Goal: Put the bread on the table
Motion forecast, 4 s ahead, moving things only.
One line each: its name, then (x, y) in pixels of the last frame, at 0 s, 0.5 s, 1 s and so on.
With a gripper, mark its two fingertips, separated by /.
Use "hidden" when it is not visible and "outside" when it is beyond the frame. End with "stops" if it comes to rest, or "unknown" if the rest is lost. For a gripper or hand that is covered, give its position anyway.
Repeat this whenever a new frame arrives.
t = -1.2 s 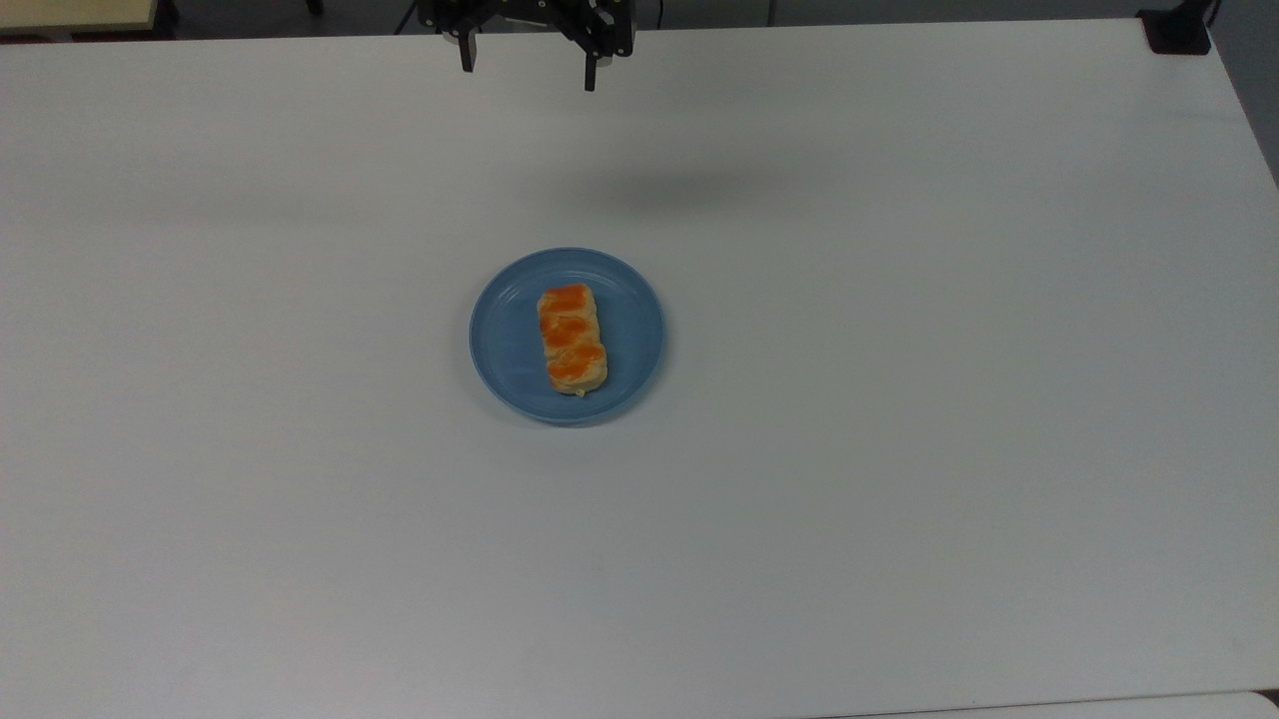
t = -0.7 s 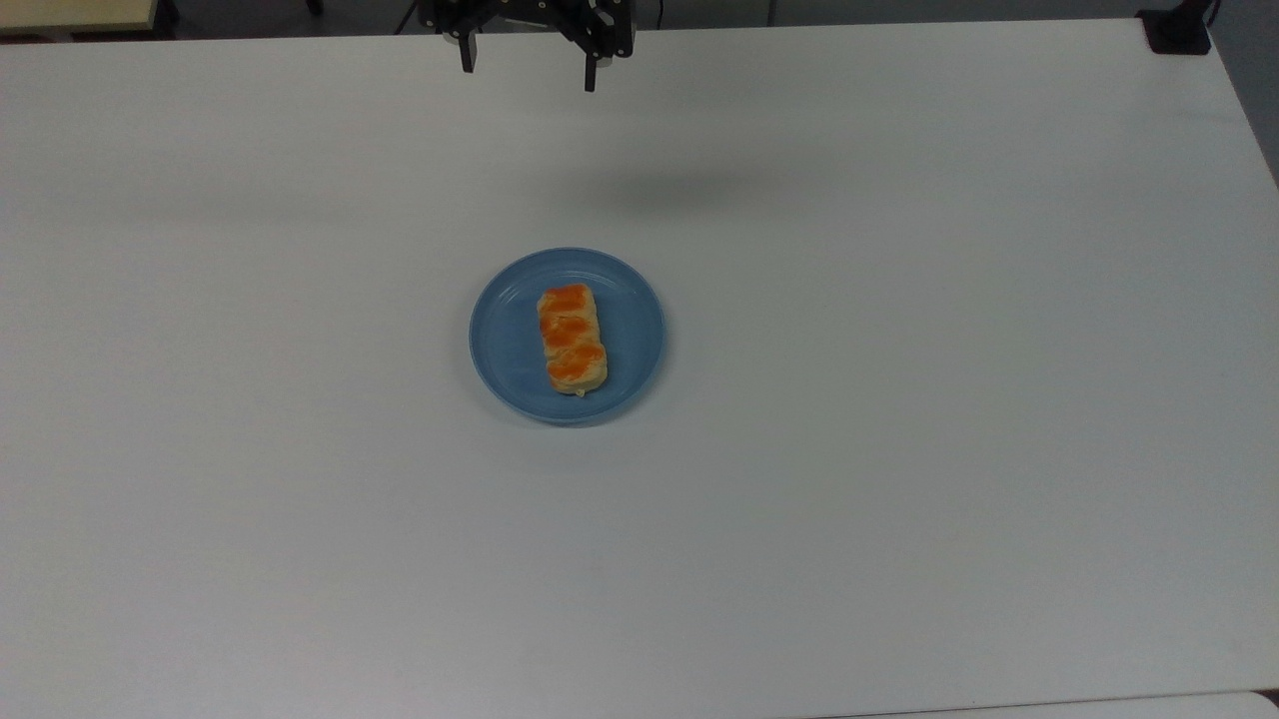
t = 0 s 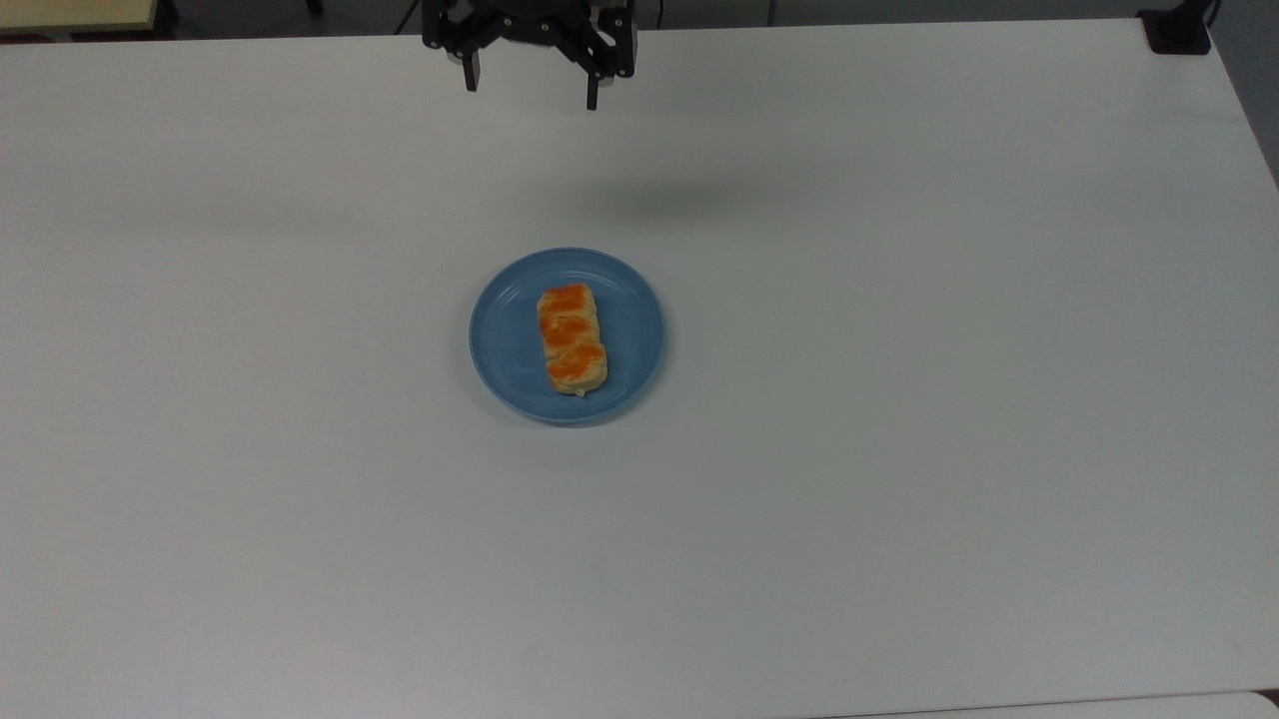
toasted bread: (572, 340) (572, 340) (572, 340) (572, 340) (583, 336) (625, 326) (738, 319) (750, 337) (749, 342)
gripper: (480, 87)/(587, 103) (499, 208)/(597, 220) (512, 283)/(602, 291) (527, 324)/(610, 329) (559, 338)/(595, 339) (610, 320)/(637, 320) (725, 305)/(755, 306) (723, 316)/(799, 317) (705, 299)/(797, 301)

